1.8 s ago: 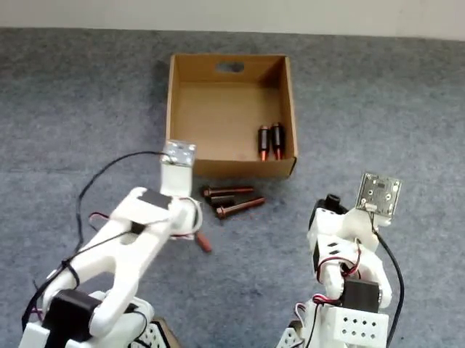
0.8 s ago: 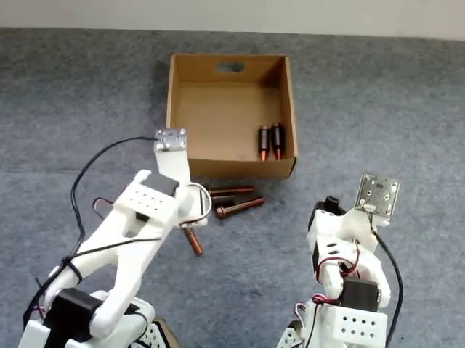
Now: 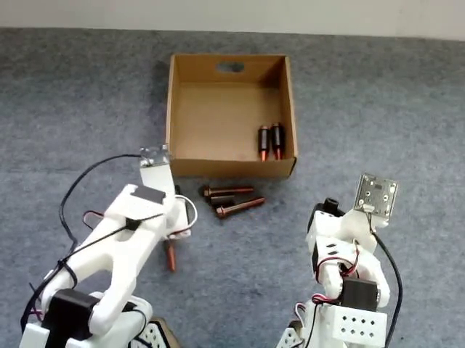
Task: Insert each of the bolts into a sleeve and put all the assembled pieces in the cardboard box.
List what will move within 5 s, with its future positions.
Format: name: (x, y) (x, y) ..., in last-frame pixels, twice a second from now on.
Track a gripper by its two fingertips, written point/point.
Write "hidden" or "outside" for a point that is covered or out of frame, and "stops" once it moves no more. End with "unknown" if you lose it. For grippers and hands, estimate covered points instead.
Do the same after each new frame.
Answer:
copper bolt: (168, 246) (134, 238) (101, 231) (94, 240) (93, 243) hidden hidden (111, 163) (131, 130) (184, 132) (220, 142)
black sleeve: (331, 207) (331, 207) (331, 207) (331, 207) (331, 208) (321, 196) (289, 177) (231, 172) stops
left gripper: (161, 228)/(171, 227) (130, 222)/(140, 223) (100, 216)/(109, 219) (94, 225)/(103, 230) (94, 228)/(103, 234) (89, 217)/(98, 222) (83, 197)/(93, 200) (103, 150)/(116, 149) (120, 118)/(135, 116) (173, 118)/(190, 119) (209, 126)/(228, 130)
right gripper: (320, 204)/(339, 209) (320, 204)/(339, 209) (320, 204)/(339, 209) (320, 205)/(339, 210) (320, 206)/(339, 210) (310, 194)/(329, 197) (278, 177)/(298, 176) (220, 173)/(241, 167) stops

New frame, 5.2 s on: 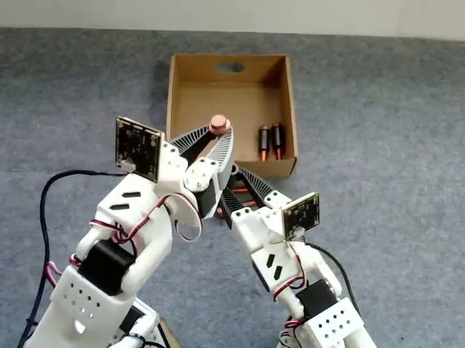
copper bolt: (222, 143) (225, 147) (230, 150) (231, 164) (230, 174) (229, 181) (229, 183) (229, 185) (230, 185) (233, 170) (234, 144)
left gripper: (211, 128)/(230, 130) (215, 132)/(233, 135) (222, 136)/(239, 140) (223, 151)/(239, 155) (220, 161)/(239, 165) (207, 162)/(237, 170) (170, 162)/(199, 170) (113, 194)/(127, 195) (110, 233)/(119, 236) (111, 240)/(119, 243) (111, 241)/(119, 243)
right gripper: (219, 175)/(240, 170) (219, 176)/(240, 170) (219, 178)/(239, 172) (218, 179)/(238, 173) (217, 180)/(238, 174) (218, 178)/(238, 173) (218, 179)/(238, 173) (217, 181)/(238, 175) (219, 181)/(240, 174) (223, 166)/(243, 159) (225, 141)/(244, 137)

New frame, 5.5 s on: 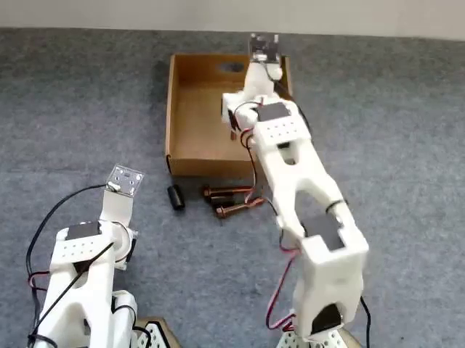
copper bolt: (235, 118) (241, 142) (246, 144) (252, 144) (252, 144) (252, 144) hidden hidden hidden (252, 144) (252, 144)
left gripper: (111, 242)/(119, 244) (111, 242)/(119, 244) (111, 242)/(119, 244) (111, 242)/(119, 244) (111, 242)/(119, 244) (107, 242)/(115, 244) (90, 243)/(98, 243) (88, 243)/(96, 243) (85, 243)/(93, 243) stops
right gripper: (228, 116)/(244, 115) (234, 138)/(250, 138) (236, 145)/(256, 145) (237, 130)/(261, 130) (248, 80)/(272, 81) (235, 98)/(259, 98) (206, 181)/(228, 172) (199, 188)/(219, 180) (192, 195)/(209, 188) (201, 206)/(215, 200) (270, 232)/(285, 227)

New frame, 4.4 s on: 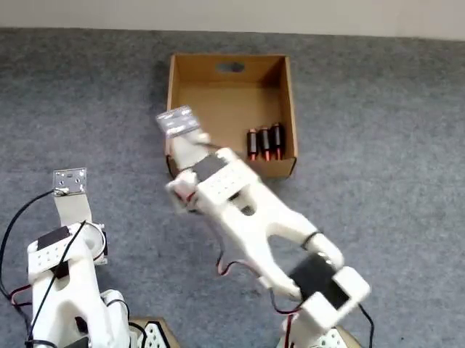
black sleeve: hidden hidden hidden hidden (295, 214) (316, 210) (330, 210) stops
copper bolt: hidden (240, 207) (240, 207) (240, 207) (240, 207) (240, 207) (240, 207) (239, 205) (227, 211) (190, 215) (177, 231)
left gripper: (83, 244)/(91, 243) (83, 244)/(91, 243) (83, 244)/(91, 243) (83, 244)/(91, 243) (89, 236)/(98, 235) (134, 205)/(146, 207) (210, 211)/(227, 214) (213, 209)/(227, 212) (202, 212)/(214, 215) (164, 210)/(173, 216) (154, 214)/(172, 226)
right gripper: (187, 201)/(201, 194) (256, 227)/(271, 222) (282, 241)/(297, 236) (283, 239)/(298, 235) (286, 214)/(303, 211) (307, 208)/(325, 210) (320, 206)/(338, 212) stops

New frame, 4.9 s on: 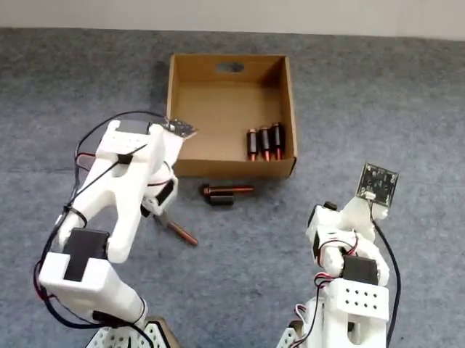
black sleeve: (330, 210) (330, 210) (330, 210) (330, 210) (330, 210) (330, 210) (330, 210) (330, 210) (290, 201) (250, 182) (235, 174)
copper bolt: (177, 231) (177, 231) (177, 231) (170, 234) (163, 237) (163, 234) (166, 231) (171, 229) (168, 201) (167, 155) (198, 133)
left gripper: (152, 213)/(166, 225) (161, 220)/(195, 233) (156, 225)/(198, 222) (154, 226)/(183, 223) (152, 227)/(169, 224) (156, 220)/(171, 221) (162, 217)/(178, 222) (167, 216)/(180, 219) (163, 184)/(174, 185) (157, 143)/(172, 142) (185, 120)/(203, 117)
right gripper: (320, 206)/(338, 212) (320, 206)/(338, 212) (320, 206)/(338, 212) (320, 206)/(338, 212) (320, 206)/(338, 212) (320, 206)/(338, 212) (320, 206)/(338, 212) (320, 206)/(338, 212) (280, 199)/(299, 199) (238, 181)/(259, 175) (222, 173)/(244, 165)

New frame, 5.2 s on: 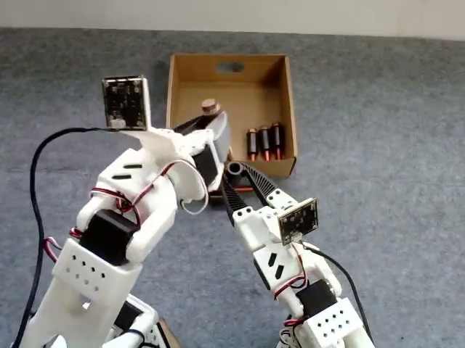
black sleeve: (235, 174) (235, 174) hidden hidden (232, 175) (235, 178) (246, 159) (249, 115) hidden hidden hidden
copper bolt: (219, 130) (232, 141) (229, 154) (231, 167) (233, 181) (235, 182) (246, 162) (250, 120) hidden hidden hidden
left gripper: (206, 116)/(224, 113) (222, 129)/(240, 130) (217, 143)/(236, 144) (211, 149)/(250, 160) (204, 156)/(264, 176) (103, 180)/(110, 179) (86, 237)/(93, 237) (87, 246)/(94, 246) stops
right gripper: (222, 173)/(244, 165) (222, 173)/(244, 165) (220, 175)/(241, 168) (221, 174)/(242, 167) (222, 173)/(243, 167) (223, 175)/(245, 169) (234, 157)/(257, 150) (238, 119)/(257, 116) (232, 137)/(249, 135) (230, 146)/(247, 144) (230, 148)/(248, 146)

